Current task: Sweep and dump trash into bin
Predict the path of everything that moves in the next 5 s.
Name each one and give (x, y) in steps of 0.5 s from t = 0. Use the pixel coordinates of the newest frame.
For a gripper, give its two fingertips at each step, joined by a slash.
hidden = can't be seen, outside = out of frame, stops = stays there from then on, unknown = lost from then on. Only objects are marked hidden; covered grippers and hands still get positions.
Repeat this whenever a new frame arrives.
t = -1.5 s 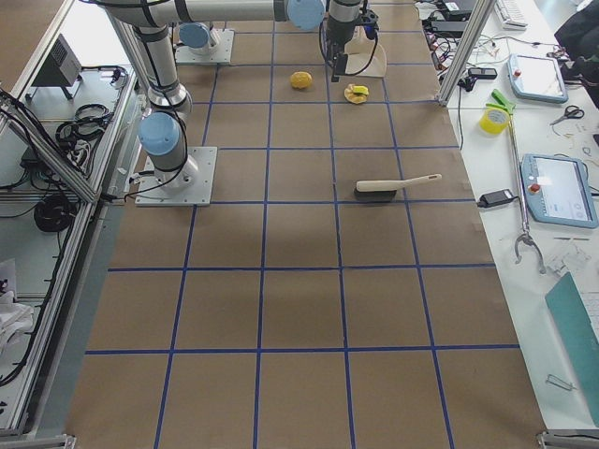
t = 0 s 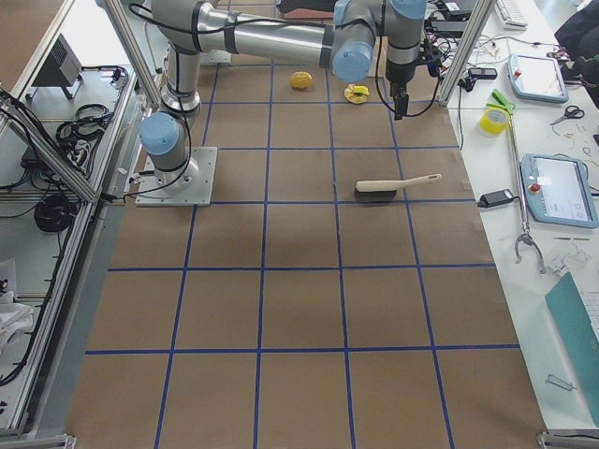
beige hand brush with black bristles: (389, 187) (389, 187) (389, 187) (389, 187) (389, 187) (389, 187) (389, 187) (390, 181) (391, 172) (386, 151) (382, 129)
robot's left gripper: outside outside/(339, 4) (329, 7)/(349, 9) (349, 18)/(368, 18) (356, 30)/(374, 29) (354, 31)/(372, 31) (354, 33)/(370, 32) (360, 35)/(367, 35) (361, 28)/(368, 28) (361, 23)/(368, 23) (358, 28)/(365, 28)
robot's right gripper: (392, 97)/(396, 119) (423, 147)/(427, 169) (424, 173)/(426, 194) (423, 175)/(426, 194) (424, 175)/(426, 191) (425, 176)/(427, 190) (426, 177)/(427, 190) (425, 180)/(426, 187) (428, 167)/(429, 173) (423, 133)/(424, 138) (415, 112)/(416, 118)

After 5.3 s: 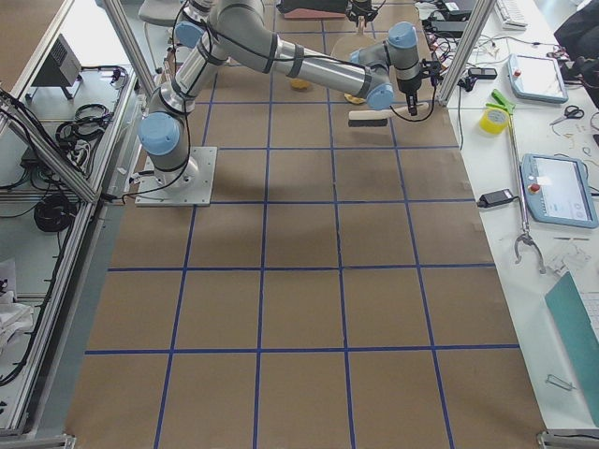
beige hand brush with black bristles: (379, 117) (374, 110) (369, 104) (363, 98) (362, 89) (361, 80) (360, 73) (355, 72) (351, 72) (318, 85) (303, 87)
beige dustpan: (358, 51) (357, 52) (357, 53) (357, 54) (357, 54) (357, 54) (357, 54) (357, 54) (357, 54) (351, 54) (337, 52)
golden croissant piece: (355, 95) (354, 94) (354, 92) (354, 91) hidden hidden hidden hidden (358, 64) (352, 63) hidden
small yellow sponge: hidden hidden hidden (358, 87) hidden hidden hidden hidden hidden (356, 56) (342, 54)
robot's left gripper: (357, 29)/(364, 29) (356, 32)/(363, 32) (356, 33)/(363, 32) (357, 32)/(363, 32) (356, 33)/(363, 32) (356, 33)/(363, 33) (356, 33)/(363, 33) (356, 33)/(363, 33) (356, 34)/(363, 33) (350, 33)/(357, 33) (335, 25)/(342, 25)
robot's right gripper: (411, 108)/(411, 113) (403, 105)/(402, 110) (395, 102)/(395, 107) (397, 97)/(396, 102) (397, 92)/(395, 97) (398, 81)/(396, 86) (394, 72)/(392, 77) (389, 71)/(387, 76) (381, 78)/(380, 83) (354, 87)/(353, 92) (332, 92)/(330, 97)

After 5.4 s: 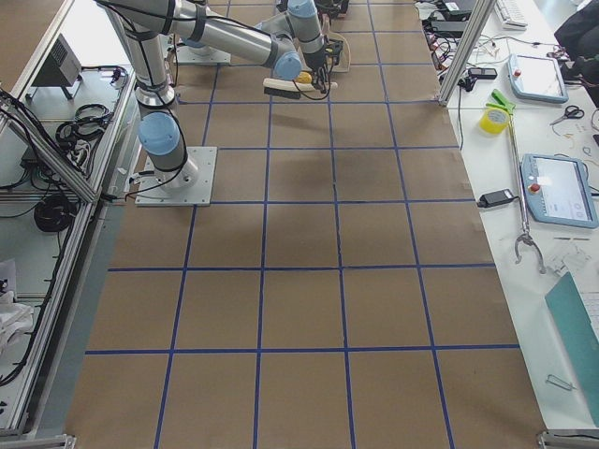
beige hand brush with black bristles: (293, 88) (298, 87) (302, 87) (305, 86) (308, 81) (312, 74) (314, 68) (313, 71) (312, 74) (314, 77) (321, 82)
beige dustpan: (326, 50) (311, 47) (306, 48) (307, 51) (309, 52) stops
orange potato-like lump: (300, 80) (300, 80) (300, 78) (299, 76) (300, 71) (303, 66) (305, 62) stops
robot's left gripper: (323, 27)/(329, 26) (313, 25)/(320, 24) (310, 29)/(317, 28) stops
robot's right gripper: (326, 89)/(324, 94) (332, 89)/(330, 94) (332, 86)/(330, 90) (336, 88)/(334, 93) (339, 86)/(338, 91) (344, 78)/(342, 82) (343, 71)/(341, 75) (341, 69)/(339, 74) (340, 72)/(339, 76) (339, 76)/(338, 80) (345, 76)/(344, 80)

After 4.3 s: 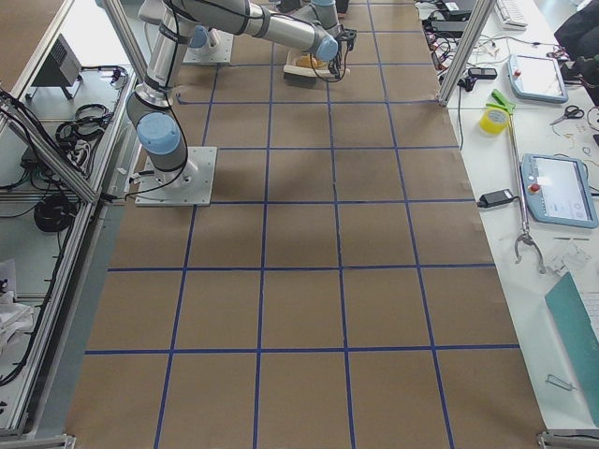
beige hand brush with black bristles: (311, 76) (318, 80) (325, 84) (339, 104) (359, 139) (378, 161) (393, 178) (390, 182) stops
beige dustpan: (312, 54) (312, 53) (313, 51) (322, 41) (337, 23) hidden hidden hidden hidden hidden hidden
orange potato-like lump: (305, 63) (306, 62) (307, 62) (314, 51) (327, 30) hidden hidden hidden hidden hidden hidden
golden croissant piece: (320, 64) (321, 63) (322, 62) (329, 51) (344, 31) hidden hidden hidden hidden hidden hidden
robot's left gripper: (310, 33)/(317, 33) (310, 34)/(317, 33) (312, 33)/(318, 32) (316, 29)/(323, 29) (329, 14)/(336, 13) outside outside outside outside outside outside
robot's right gripper: (339, 76)/(338, 80) (341, 75)/(340, 79) (354, 80)/(353, 84) (374, 99)/(374, 104) (395, 134)/(395, 139) (416, 165)/(417, 171) (431, 175)/(431, 181) (427, 178)/(428, 184) (424, 179)/(425, 185) (423, 179)/(424, 186) (420, 175)/(422, 188)

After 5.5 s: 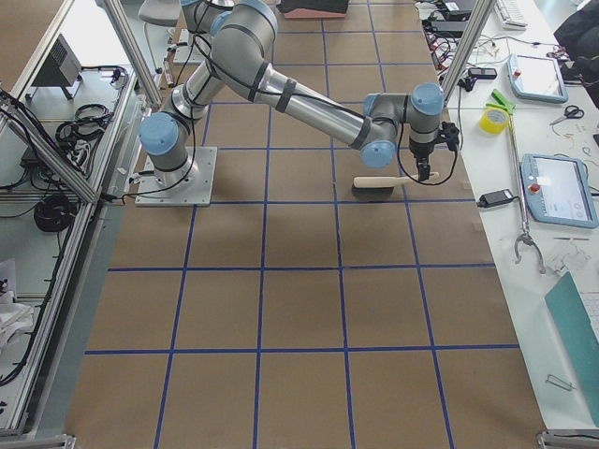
beige dustpan: hidden hidden hidden hidden hidden hidden hidden (350, 28) (357, 38) (360, 43) (363, 48)
robot's left gripper: outside outside outside outside outside outside outside (355, 9)/(362, 9) (357, 27)/(364, 27) (357, 32)/(363, 31) (355, 32)/(361, 32)
robot's right gripper: (418, 159)/(421, 181) (408, 132)/(412, 153) (383, 90)/(385, 111) (351, 65)/(352, 85) (336, 63)/(337, 82) (334, 64)/(335, 84) stops

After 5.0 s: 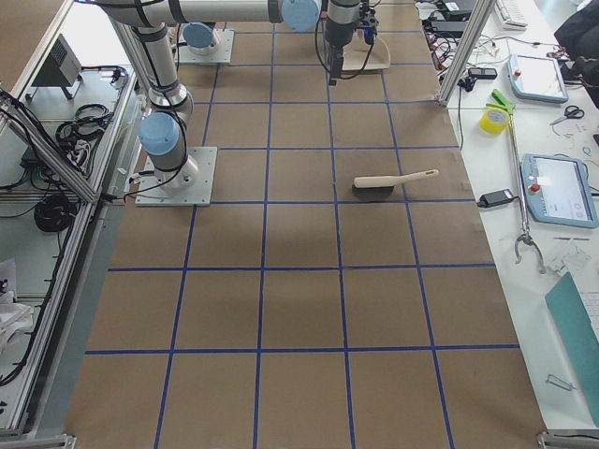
robot's left gripper: (355, 32)/(361, 31) (353, 33)/(360, 33) (351, 33)/(363, 33) (353, 23)/(369, 23) (356, 3)/(374, 7) outside/(369, 4) (352, 5)/(363, 12) outside/(349, 10) outside outside outside

